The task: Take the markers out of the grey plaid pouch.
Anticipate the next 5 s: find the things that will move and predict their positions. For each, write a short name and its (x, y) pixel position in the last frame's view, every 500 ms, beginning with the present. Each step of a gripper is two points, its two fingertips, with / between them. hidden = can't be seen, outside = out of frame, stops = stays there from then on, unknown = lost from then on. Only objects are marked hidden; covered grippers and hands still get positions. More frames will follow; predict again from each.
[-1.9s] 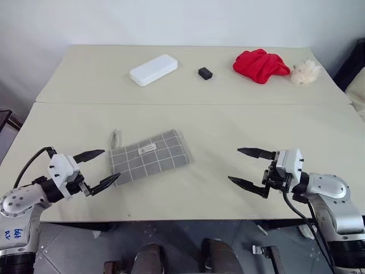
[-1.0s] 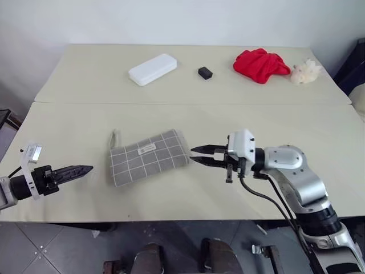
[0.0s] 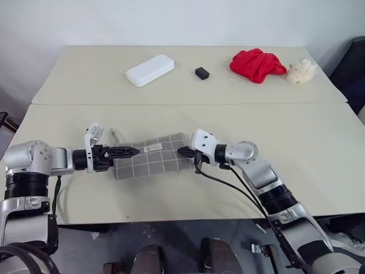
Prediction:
grey plaid pouch: (152, 156) (168, 169) (184, 178) (183, 177) (182, 177) (182, 177) (181, 177) (181, 177) (181, 177) (176, 131) (179, 126)
left gripper: (140, 151)/(137, 152) (163, 171)/(160, 171) (177, 179)/(174, 180) (166, 166)/(163, 167) (164, 166)/(161, 166) (163, 168)/(160, 169) (163, 166)/(159, 167) (162, 164)/(159, 165) (160, 164)/(157, 164) (158, 130)/(154, 129) (168, 131)/(165, 131)
right gripper: (177, 151)/(178, 150) (196, 168)/(197, 166) (212, 179)/(213, 178) (204, 174)/(205, 172) (202, 171)/(203, 170) (203, 174)/(204, 172) (204, 176)/(205, 174) (204, 175)/(205, 174) (205, 175)/(205, 173) (218, 151)/(221, 137) (194, 138)/(201, 121)

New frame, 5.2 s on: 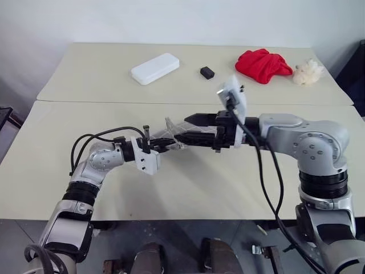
grey plaid pouch: (182, 135) (181, 132) (183, 132) (188, 137) (187, 137) (186, 137) (192, 142) (205, 148) (204, 150) (202, 149) (199, 148)
left gripper: (176, 141)/(173, 143) (176, 142)/(173, 143) (175, 143)/(172, 144) (171, 150)/(168, 146) (169, 147)/(166, 145) (167, 145)/(164, 144) (169, 145)/(166, 144) (180, 154)/(177, 151) (183, 157)/(180, 154) stops
right gripper: (174, 136)/(184, 119) (172, 138)/(184, 126) (177, 130)/(179, 128) (197, 113)/(200, 109) (218, 116)/(222, 110) (240, 120)/(244, 111) (250, 135)/(253, 125) (227, 136)/(228, 132) (204, 148)/(205, 145) (199, 151)/(200, 147) (196, 152)/(197, 146)

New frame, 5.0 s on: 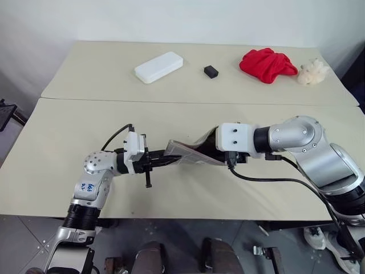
grey plaid pouch: (199, 148) (199, 149) (199, 150) (193, 149) (191, 148) (191, 146) (190, 144) (190, 145) (193, 152) (202, 163) (210, 165)
black marker with red cap: hidden hidden hidden hidden hidden hidden hidden (202, 123) (237, 123) (286, 151) (293, 169)
left gripper: (182, 156)/(179, 154) (181, 157)/(179, 153) (180, 158)/(177, 154) (173, 162)/(171, 157) (172, 162)/(170, 157) (174, 160)/(171, 156) (173, 156)/(170, 153) (172, 155)/(169, 152) (170, 159)/(168, 157) (174, 167)/(172, 165) (181, 170)/(178, 167)
right gripper: (196, 152)/(197, 146) (192, 154)/(194, 146) (188, 156)/(190, 145) (184, 156)/(187, 145) (182, 154)/(185, 145) (182, 150)/(184, 145) (188, 144)/(189, 138) (198, 135)/(200, 126) (236, 137)/(239, 128) (285, 163)/(291, 157) (281, 165)/(289, 151)

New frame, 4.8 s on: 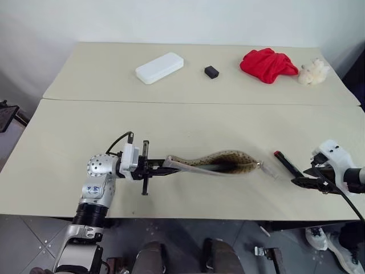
grey plaid pouch: (211, 164) (209, 167) (207, 168) (205, 166) (202, 161) (200, 157) (199, 157) (195, 152) (190, 150) (186, 151) (181, 152)
black marker with red cap: (293, 168) (294, 170) (293, 170) hidden hidden hidden hidden (289, 166) (287, 165) stops
left gripper: (181, 169)/(179, 166) (180, 171)/(177, 168) (179, 173)/(176, 170) (179, 174)/(176, 171) (179, 169)/(177, 166) (178, 167)/(175, 163) (176, 168)/(175, 163) (176, 169)/(175, 164) (175, 169)/(174, 164) (173, 170)/(172, 165) (171, 170)/(169, 166)
right gripper: (291, 180)/(301, 172) (267, 142)/(272, 120) (203, 167)/(206, 160) (190, 171)/(193, 166) (190, 165)/(192, 159) (187, 165)/(189, 155) (185, 164)/(187, 153) (180, 159)/(184, 148) (175, 158)/(179, 147) (169, 160)/(172, 150) (164, 162)/(165, 154)

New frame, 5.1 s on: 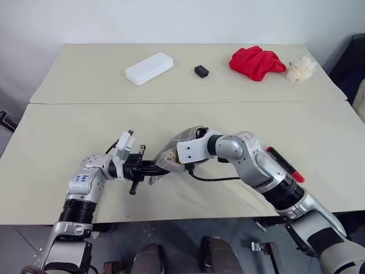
grey plaid pouch: (181, 152) (184, 150) (186, 148) (192, 150) (209, 166) (208, 170) (208, 166) (207, 164) (207, 163) (206, 162) (204, 161)
left gripper: (171, 171)/(169, 167) (168, 168)/(167, 164) (166, 165)/(164, 162) (169, 165)/(166, 161) (185, 172)/(183, 169) (188, 173)/(186, 171) (187, 175)/(185, 172) (187, 176)/(185, 172) (188, 176)/(185, 172) stops
right gripper: (164, 162)/(165, 154) (172, 158)/(173, 151) (180, 154)/(181, 149) (190, 156)/(190, 148) (218, 180)/(216, 152) (208, 178)/(206, 159) (196, 173)/(195, 160) (190, 172)/(190, 162) (185, 173)/(185, 164) (185, 174)/(184, 166) (182, 174)/(182, 166)

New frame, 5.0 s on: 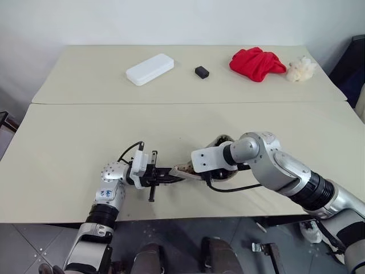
grey plaid pouch: (204, 161) (208, 166) (203, 170) (201, 168) (204, 163) (208, 163) (206, 164) (205, 164) stops
left gripper: (185, 178)/(183, 174) (185, 177)/(183, 173) (182, 176)/(179, 173) (180, 174)/(178, 171) (186, 166)/(183, 163) (188, 167)/(186, 164) (186, 173)/(183, 169) stops
right gripper: (182, 174)/(182, 166) (187, 175)/(185, 169) (194, 172)/(193, 168) (197, 174)/(193, 162) (196, 171)/(191, 159) (191, 171)/(190, 161) (185, 170)/(185, 163) (185, 170)/(185, 165) (186, 170)/(186, 165) (189, 169)/(188, 166) (190, 168)/(190, 165)

